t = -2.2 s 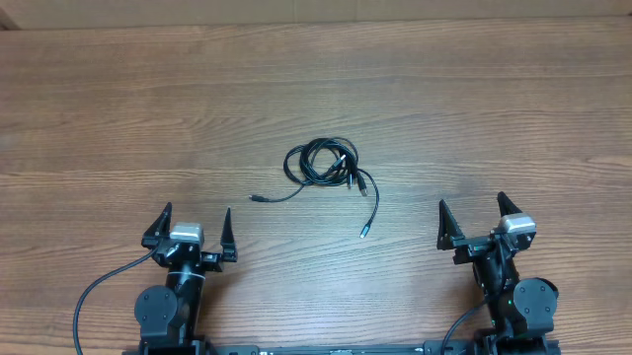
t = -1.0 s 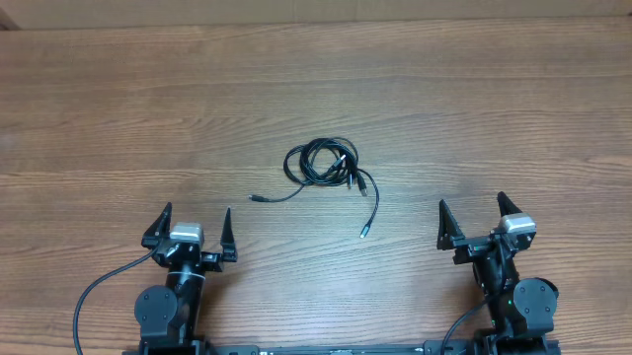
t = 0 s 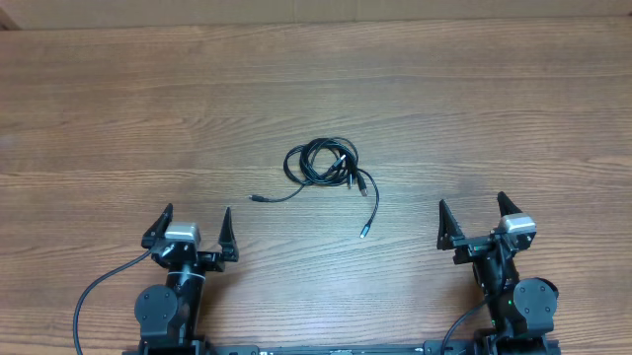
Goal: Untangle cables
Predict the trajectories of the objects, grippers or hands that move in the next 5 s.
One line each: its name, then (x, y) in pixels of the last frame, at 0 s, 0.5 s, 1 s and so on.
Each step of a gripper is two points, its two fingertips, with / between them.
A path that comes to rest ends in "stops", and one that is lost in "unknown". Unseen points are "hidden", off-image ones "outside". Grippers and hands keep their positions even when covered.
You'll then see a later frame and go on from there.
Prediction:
tangled black cable bundle: (327, 170) (327, 170) (327, 170) (327, 170) (327, 170) (327, 170) (327, 173) (344, 182) (370, 188) (370, 185) (371, 183)
robot's left gripper: (174, 207)/(227, 210) (172, 210)/(225, 211) (183, 179)/(233, 177) (202, 160)/(247, 154) (263, 126)/(303, 126) (297, 157)/(323, 154) (307, 166)/(308, 166) (317, 155)/(317, 155) (351, 172)/(351, 172) (352, 169)/(352, 169) (354, 167)/(354, 167)
robot's right gripper: (445, 202)/(497, 194) (446, 202)/(496, 198) (440, 192)/(489, 193) (434, 184)/(482, 187) (433, 182)/(480, 186) (433, 182)/(480, 186) (433, 182)/(480, 186) (419, 169)/(462, 167) (393, 172)/(416, 169) (393, 178)/(407, 177) (395, 176)/(405, 175)

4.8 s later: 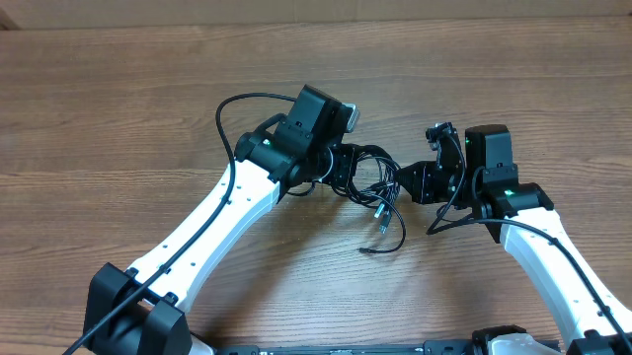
tangled black cable bundle: (369, 183) (374, 181) (388, 175) (402, 169) (396, 174) (396, 176) (399, 177) (403, 184) (387, 188) stops
robot's left gripper: (352, 167)/(352, 167) (366, 163)/(366, 163) (330, 161)/(330, 161) (277, 141)/(277, 141) (286, 153)/(311, 150) (346, 133)/(378, 138) (361, 153)/(388, 158) (383, 171)/(384, 172) (371, 158)/(371, 158) (367, 162)/(367, 162) (367, 162)/(368, 162)
robot's right gripper: (398, 175)/(401, 175) (397, 175)/(403, 175) (420, 182)/(420, 182) (407, 162)/(407, 162) (406, 176)/(418, 178) (438, 178)/(464, 188) (457, 165)/(488, 181) (453, 166)/(487, 183) (427, 171)/(461, 183) (399, 174)/(424, 178) (407, 177)/(408, 177)

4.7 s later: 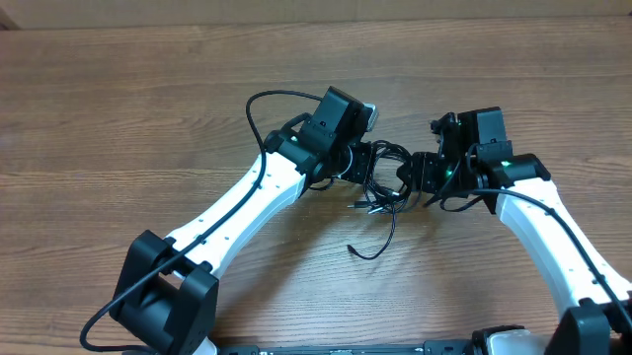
tangled black cable bundle: (385, 185) (382, 188) (374, 185) (366, 181) (356, 185) (345, 194) (339, 196) (342, 195) (342, 190) (340, 189) (331, 187)
robot's left gripper: (369, 163)/(369, 163) (359, 167)/(360, 167) (305, 170)/(305, 170) (249, 169)/(249, 169) (192, 147)/(192, 147) (225, 145)/(238, 140) (309, 157)/(324, 157) (323, 168)/(333, 167) (329, 173)/(342, 172) (332, 170)/(333, 170) (316, 176)/(317, 176)
robot's right gripper: (402, 174)/(420, 176) (406, 178)/(406, 178) (403, 179)/(403, 179) (403, 180)/(403, 180) (422, 179)/(422, 179) (377, 182)/(377, 182) (370, 177)/(370, 177) (368, 174)/(368, 174) (368, 162)/(368, 162) (365, 161)/(365, 161) (410, 184)/(410, 184)

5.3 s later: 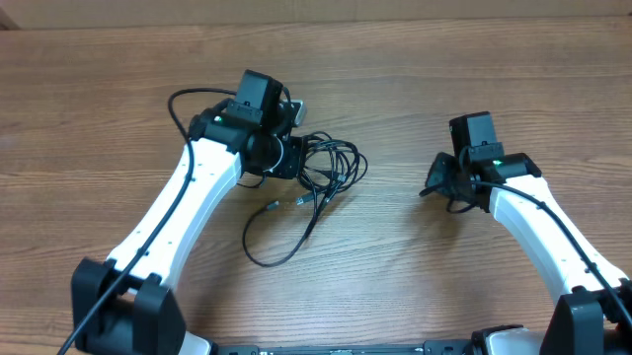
tangled black cable bundle: (320, 181) (319, 178) (336, 184) (312, 188) (325, 186) (334, 185) (337, 186) (340, 188) (326, 177) stops
robot's left gripper: (301, 165)/(301, 165) (301, 163)/(301, 163) (319, 169)/(319, 169) (294, 176)/(295, 176) (301, 167)/(301, 167) (322, 171)/(322, 171) (308, 166)/(308, 166) (326, 169)/(326, 169) (300, 154)/(300, 154) (311, 155)/(311, 155) (281, 159)/(282, 159)
robot's right gripper: (439, 179)/(440, 179) (366, 174)/(385, 169) (369, 162)/(370, 161) (408, 168)/(410, 169) (381, 174)/(398, 175) (382, 160)/(382, 160) (418, 178)/(418, 178) (382, 175)/(387, 174) (360, 185)/(377, 175) (361, 164)/(362, 163) (411, 169)/(427, 173)

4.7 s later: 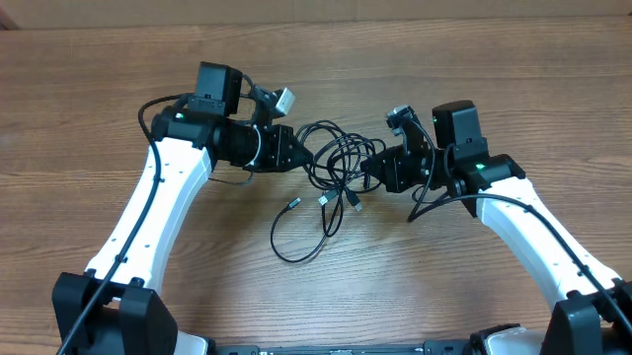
tangled black cable bundle: (332, 175) (330, 176) (328, 177) (316, 167) (333, 189) (351, 210) (356, 213) (354, 209) (349, 194) stops
robot's left gripper: (309, 157)/(309, 157) (271, 156)/(272, 156) (300, 145)/(300, 145) (274, 134)/(274, 134) (306, 154)/(306, 154) (331, 166)/(331, 166) (345, 173)/(345, 173) (335, 173)/(357, 186) (296, 172)/(323, 179) (309, 165)/(320, 167) (313, 161)/(324, 163)
robot's right gripper: (368, 166)/(368, 166) (412, 162)/(428, 167) (362, 178)/(377, 175) (427, 179)/(447, 184) (358, 163)/(386, 156) (354, 160)/(372, 153) (360, 156)/(360, 156) (358, 152)/(358, 152) (355, 132)/(355, 132) (350, 141)/(350, 141) (342, 135)/(342, 135)

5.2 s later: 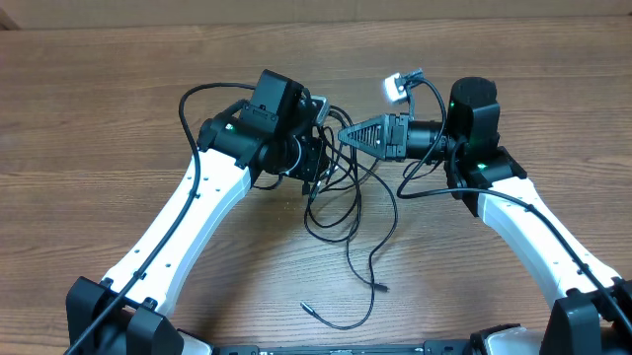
tangled black cable bundle: (347, 192) (348, 191) (349, 190) (353, 192) (351, 190) (351, 184) (354, 180) (355, 161) (343, 165) (337, 173) (336, 175)
robot's left gripper: (318, 163)/(327, 165) (311, 164)/(338, 170) (333, 156)/(354, 167) (367, 160)/(380, 170) (366, 173)/(366, 173) (366, 145)/(366, 145) (375, 147)/(375, 147) (342, 133)/(342, 133) (322, 141)/(338, 151) (289, 162)/(322, 173) (259, 148)/(302, 152)
robot's right gripper: (343, 136)/(343, 136) (352, 127)/(352, 127) (349, 117)/(349, 117) (348, 118)/(348, 118) (382, 127)/(387, 133) (366, 138)/(373, 140) (339, 155)/(351, 154) (399, 148)/(429, 158) (408, 139)/(435, 150) (385, 152)/(414, 159) (348, 175)/(376, 182)

